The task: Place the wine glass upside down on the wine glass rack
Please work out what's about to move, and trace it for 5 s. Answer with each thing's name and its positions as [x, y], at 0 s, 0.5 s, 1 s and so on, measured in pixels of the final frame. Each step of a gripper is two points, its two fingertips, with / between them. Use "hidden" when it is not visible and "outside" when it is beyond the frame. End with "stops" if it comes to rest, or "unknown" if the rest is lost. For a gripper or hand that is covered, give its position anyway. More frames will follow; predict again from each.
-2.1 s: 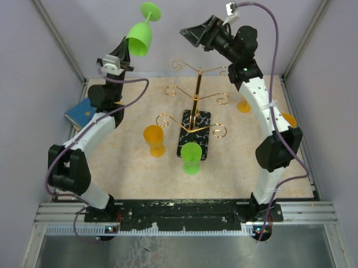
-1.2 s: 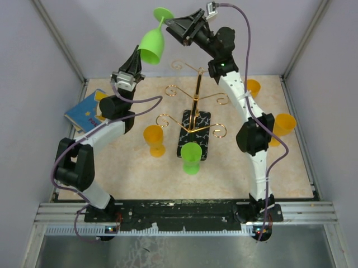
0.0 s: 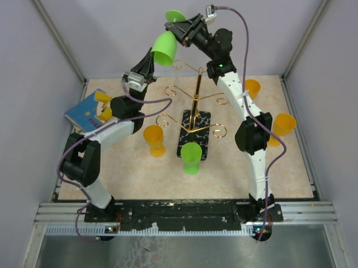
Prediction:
green wine glass: [167, 40] [169, 37] [169, 46] [192, 43] [245, 66] [245, 89] [239, 95] [231, 95] [224, 93] [218, 88] [216, 85]
robot's left gripper: [155, 49]/[155, 49] [157, 50]/[157, 50] [156, 56]/[175, 67] [133, 47]/[158, 54] [115, 36]/[140, 40] [122, 38]/[145, 42] [121, 38]/[143, 41] [121, 37]/[143, 41] [119, 35]/[141, 39] [118, 34]/[140, 38] [116, 34]/[138, 38]
robot's right gripper: [164, 26]/[164, 29] [166, 23]/[166, 23] [166, 29]/[166, 29] [189, 22]/[190, 22] [250, 46]/[251, 46] [249, 79]/[250, 79] [236, 83]/[237, 83] [229, 81]/[230, 80] [221, 81]/[222, 80] [215, 77]/[215, 76] [216, 74]/[217, 74]

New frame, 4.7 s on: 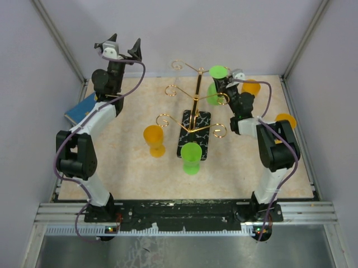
green wine glass: [216, 87] [216, 84] [221, 83] [223, 85] [226, 88] [232, 92] [233, 92] [241, 101] stops
clear wine glass: [177, 82] [177, 82] [177, 82] [177, 82] [181, 82] [189, 83] [188, 83] [197, 84] stops
robot's left gripper: [117, 34]/[138, 38] [116, 34]/[138, 38] [117, 35]/[138, 39] [118, 36]/[139, 39] [118, 36]/[139, 40] [118, 35]/[139, 39] [120, 38]/[141, 42] [121, 39]/[141, 42] [122, 38]/[142, 42] [123, 42]/[142, 46] [120, 47]/[140, 51]
robot's right gripper: [215, 75]/[216, 75] [217, 72]/[218, 72] [223, 70]/[225, 70] [225, 75]/[227, 74] [217, 77]/[226, 74] [224, 82]/[236, 80] [231, 89]/[245, 88] [235, 99]/[253, 97] [244, 103]/[265, 104] [255, 55]/[278, 59] [264, 59]/[283, 66]

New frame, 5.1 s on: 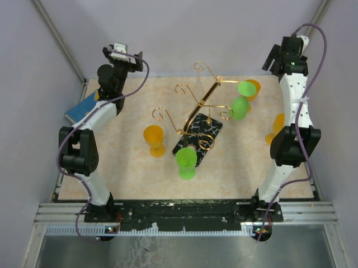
orange wine glass: [249, 95] [249, 95] [250, 94] [255, 82] [260, 43] [218, 34] [175, 38] [161, 48] [149, 55] [144, 54] [143, 52]
robot's left gripper: [120, 47]/[140, 51] [121, 45]/[141, 50] [122, 44]/[142, 48] [118, 32]/[138, 34] [121, 46]/[139, 41] [120, 43]/[133, 31] [134, 59]/[135, 44] [136, 53]/[133, 41] [141, 52]/[139, 45] [139, 48]/[138, 46] [138, 43]/[137, 41]
robot's right gripper: [268, 68]/[286, 75] [257, 88]/[270, 94] [260, 94]/[262, 94] [269, 83]/[269, 83] [278, 38]/[279, 38] [224, 31]/[224, 30] [186, 39]/[187, 39] [172, 47]/[172, 47] [161, 53]/[161, 53] [158, 52]/[158, 52] [156, 53]/[158, 52]

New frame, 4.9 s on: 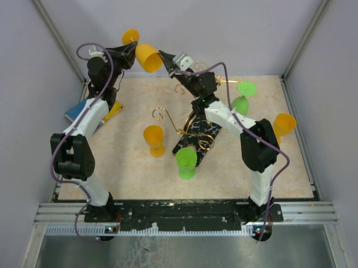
orange wine glass: [143, 52] [138, 49] [129, 51] [140, 81] [156, 95] [165, 103] [173, 108] [180, 105] [182, 100] [182, 98] [177, 97]
robot's left gripper: [138, 44]/[137, 42] [132, 38]/[132, 37] [116, 32]/[117, 32] [140, 73]/[141, 74] [160, 88]/[160, 89] [168, 96]/[168, 97] [177, 100]/[177, 101] [184, 98]/[184, 99] [185, 94]/[185, 95] [184, 88]/[184, 89] [178, 90]/[179, 91]
robot's right gripper: [157, 52]/[158, 52] [155, 64]/[163, 55] [163, 55]/[183, 40] [196, 25]/[222, 19] [208, 27]/[234, 24] [210, 30]/[235, 26] [210, 32]/[235, 28] stops

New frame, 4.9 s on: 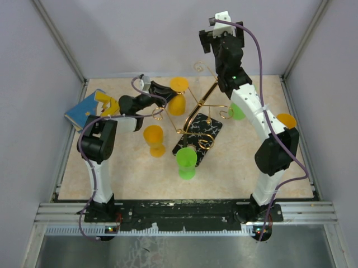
orange wine glass: [177, 97] [175, 99] [179, 104] stops
robot's left gripper: [178, 90]/[179, 91] [177, 92]/[177, 93] [182, 97]/[182, 98] [180, 91]/[184, 106] [164, 85]/[170, 98] [134, 66]/[145, 78] [120, 41]/[136, 48] [122, 45]/[137, 51] [122, 47]/[138, 53] [122, 49]/[138, 55] [122, 50]/[138, 56]
robot's right gripper: [211, 35]/[235, 29] [210, 35]/[234, 30] [210, 38]/[234, 33] [210, 40]/[234, 35] [210, 41]/[233, 35] [233, 39]/[257, 37] [278, 70]/[302, 75] [288, 93]/[312, 100] [286, 90]/[310, 97] [278, 96]/[299, 103] [253, 68]/[276, 69]

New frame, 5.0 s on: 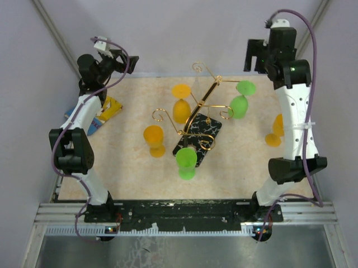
robot's left gripper: [122, 50]/[138, 56] [122, 59]/[137, 64] [117, 66]/[133, 69] [106, 73]/[123, 73] [96, 81]/[115, 79] [88, 80]/[107, 77] [83, 76]/[104, 73] [84, 77]/[104, 73] [82, 75]/[102, 71] stops
robot's right gripper: [249, 64]/[272, 64] [198, 58]/[218, 52] [164, 76]/[179, 64] [140, 106]/[153, 91] [129, 133]/[138, 114] [132, 142]/[141, 123] [139, 147]/[146, 129] [140, 146]/[147, 129] [143, 149]/[149, 132] [146, 148]/[149, 139] [145, 139]/[145, 139]

